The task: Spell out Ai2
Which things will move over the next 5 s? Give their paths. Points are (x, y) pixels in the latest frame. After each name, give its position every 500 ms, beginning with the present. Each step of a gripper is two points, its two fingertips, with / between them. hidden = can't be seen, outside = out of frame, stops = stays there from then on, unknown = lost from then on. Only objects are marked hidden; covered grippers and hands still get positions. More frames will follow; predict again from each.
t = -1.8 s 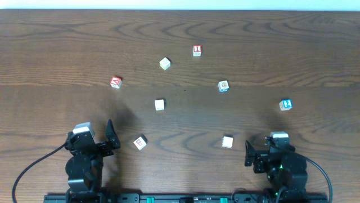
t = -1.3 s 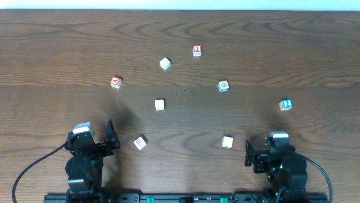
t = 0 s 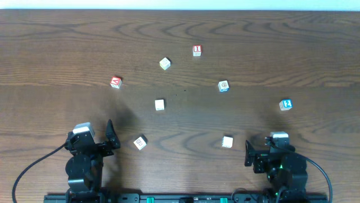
robot's right gripper: (247, 142)/(275, 141) (247, 142)/(275, 141) (247, 142)/(275, 141) (247, 142)/(275, 140) (243, 129)/(272, 124) (239, 114)/(267, 107) (233, 93)/(259, 87) (224, 72)/(249, 64) (206, 67)/(230, 53) (200, 59)/(224, 47) (195, 38)/(220, 30)

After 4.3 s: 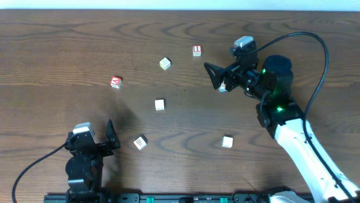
robot's right gripper: (205, 64)/(229, 50) (198, 46)/(222, 37) (192, 27)/(216, 20) (187, 14)/(212, 8) (188, 30)/(211, 26) (181, 42)/(203, 38) (187, 47)/(206, 47) (189, 49)/(204, 49) (192, 49)/(203, 49) stops

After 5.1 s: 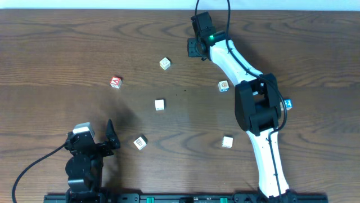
robot's right gripper: (195, 49)/(201, 49) (195, 49)/(201, 49) (195, 50)/(201, 49) (184, 48)/(191, 47) (182, 66)/(189, 65) (180, 72)/(188, 70) (181, 75)/(189, 73) (202, 93)/(210, 92) (187, 84)/(194, 84) (181, 85)/(188, 85) (184, 84)/(190, 84)

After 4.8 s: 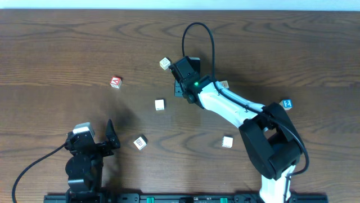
robot's right gripper: (184, 85)/(191, 86) (184, 84)/(190, 84) (181, 87)/(188, 87) (182, 88)/(188, 88) (183, 88)/(189, 88) (181, 88)/(191, 89) (179, 88)/(192, 89) (173, 81)/(193, 81) (169, 54)/(197, 52) (178, 44)/(211, 40) (220, 56)/(257, 53)

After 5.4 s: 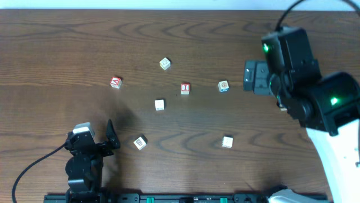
robot's right gripper: (252, 71)/(292, 73) (267, 95)/(298, 99) (278, 103)/(307, 108) (275, 104)/(302, 107) (276, 106)/(304, 107) (274, 110)/(300, 110) (278, 101)/(304, 100) (278, 105)/(301, 103) (277, 104)/(298, 103) (277, 104)/(295, 103) (278, 103)/(294, 102)

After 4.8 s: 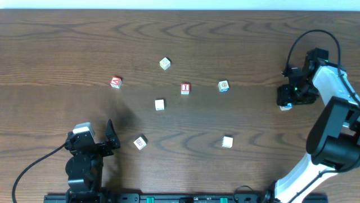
blue number 2 block: (286, 105) (286, 105) (286, 105) (286, 105) (285, 104) (285, 99) (286, 81) hidden hidden (198, 82) (198, 85)
robot's right gripper: (278, 103)/(294, 102) (278, 106)/(293, 104) (279, 106)/(292, 106) (280, 106)/(290, 106) (282, 106)/(288, 106) (282, 104)/(289, 103) (280, 66)/(287, 66) (227, 50)/(234, 49) (202, 66)/(208, 67) (194, 82)/(201, 82) (196, 89)/(202, 89)

